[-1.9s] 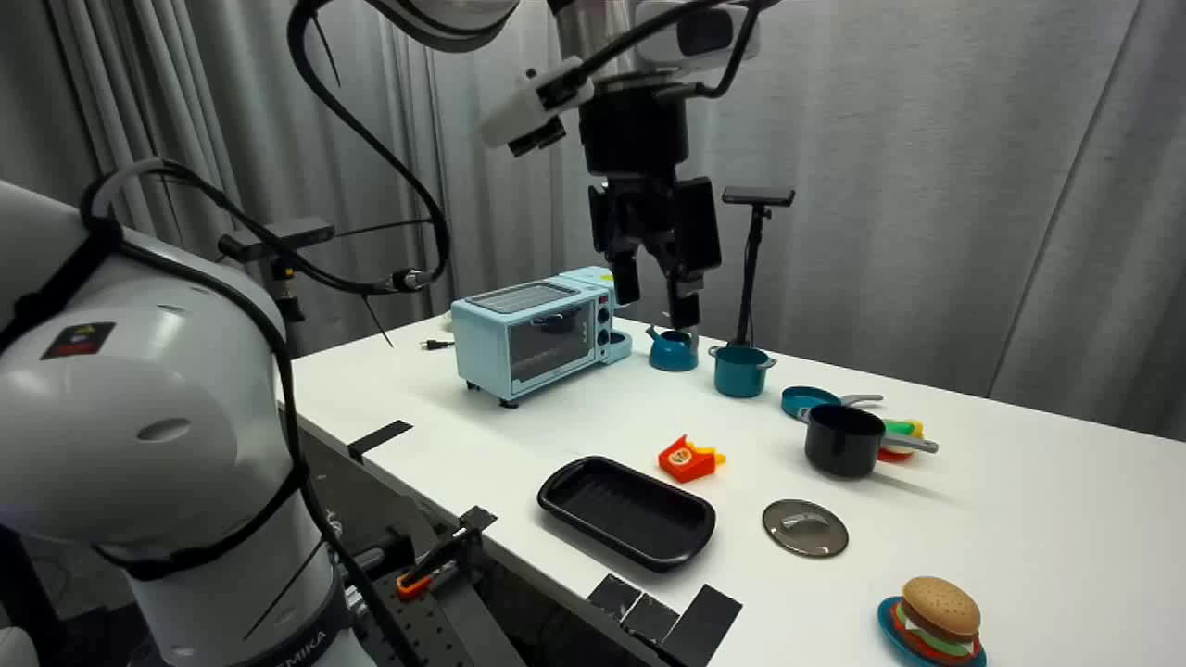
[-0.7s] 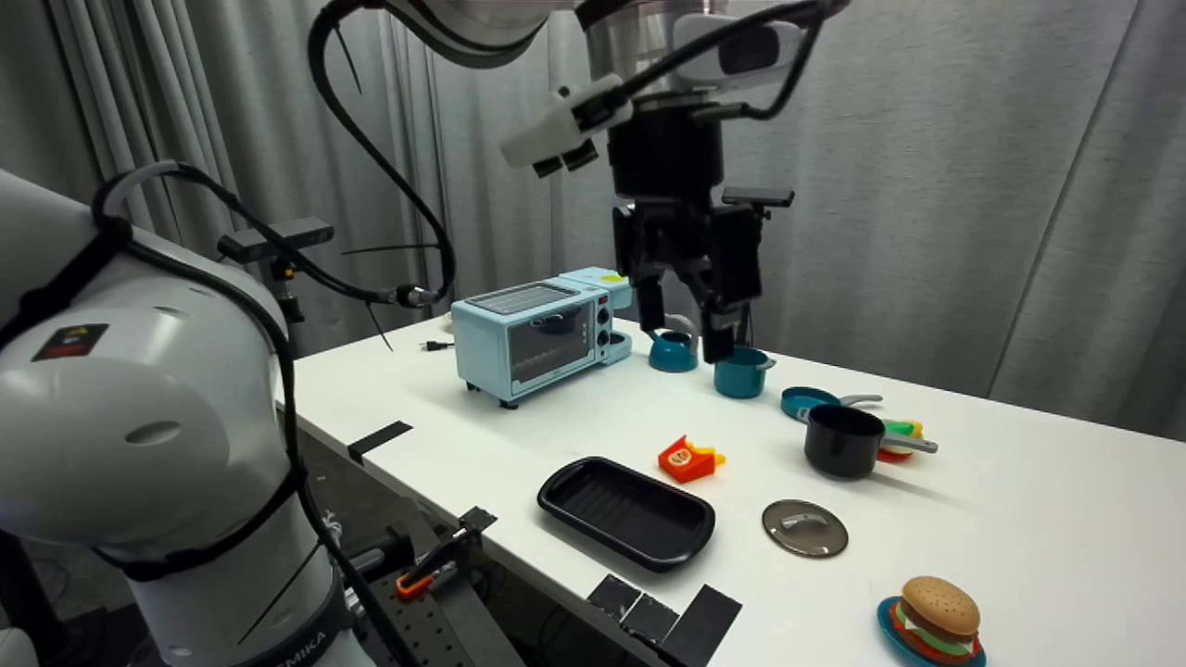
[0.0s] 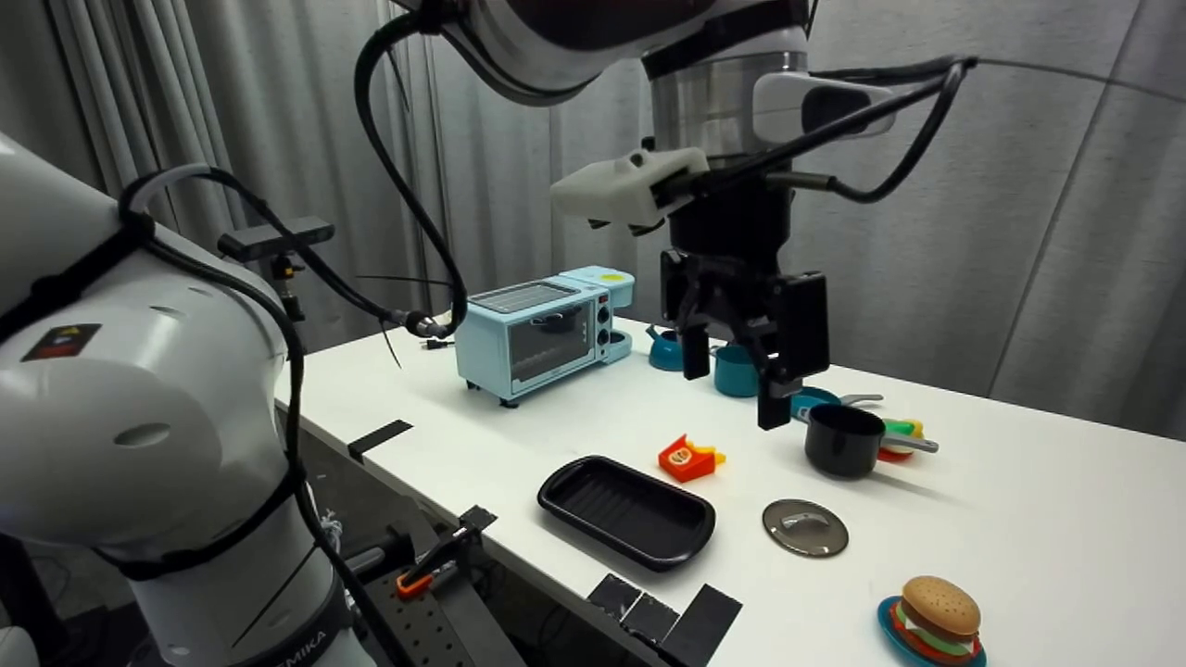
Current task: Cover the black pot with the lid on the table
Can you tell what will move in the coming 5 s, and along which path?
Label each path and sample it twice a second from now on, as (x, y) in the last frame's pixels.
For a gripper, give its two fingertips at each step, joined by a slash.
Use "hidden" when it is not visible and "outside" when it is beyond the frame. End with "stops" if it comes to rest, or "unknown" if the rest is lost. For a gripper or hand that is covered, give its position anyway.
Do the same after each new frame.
gripper: (774, 422)/(702, 379) (760, 425)/(693, 381) (748, 400)/(695, 361) (794, 427)/(739, 390) (792, 474)/(745, 436) (798, 485)/(752, 446) (797, 488)/(751, 449) (792, 485)/(753, 450) (814, 503)/(776, 468) (835, 525)/(797, 488) (827, 540)/(798, 511)

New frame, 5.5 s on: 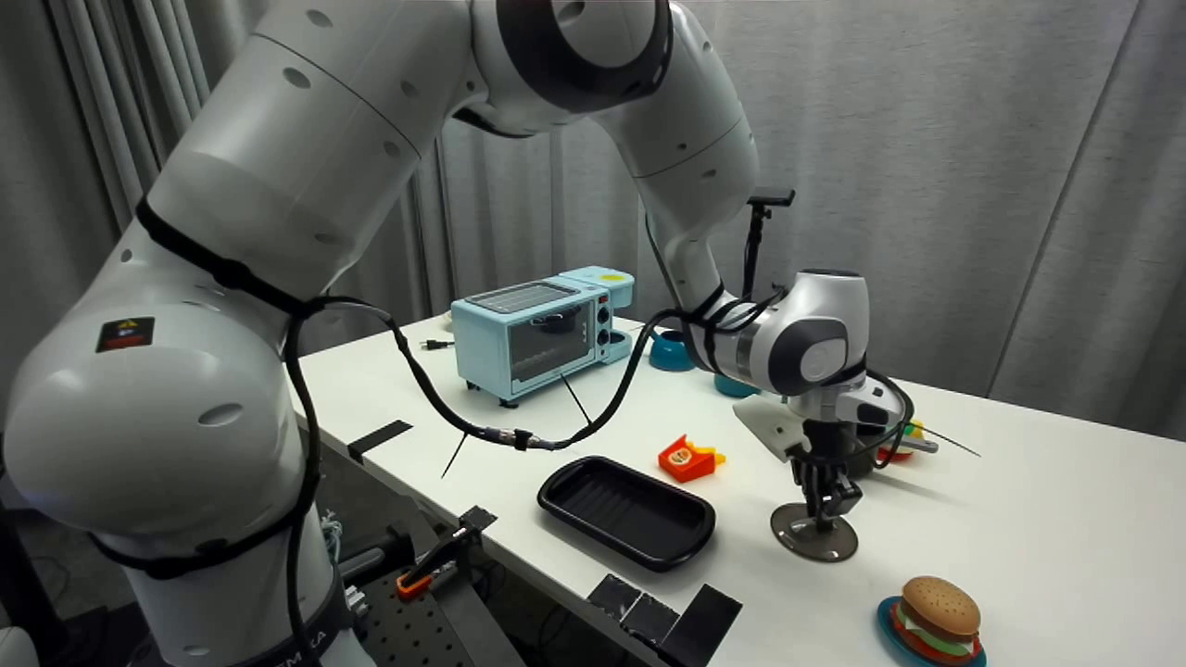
round glass lid: (813, 532) (832, 489) (850, 447) (858, 409) (844, 397) (842, 412) stops
gripper: (823, 530)/(814, 520) (833, 515)/(827, 509) (867, 457)/(861, 452) (867, 403)/(862, 397) (850, 394)/(846, 389) (844, 407)/(841, 402) (852, 412)/(848, 405) (868, 418)/(853, 392) (902, 415)/(882, 382) stops

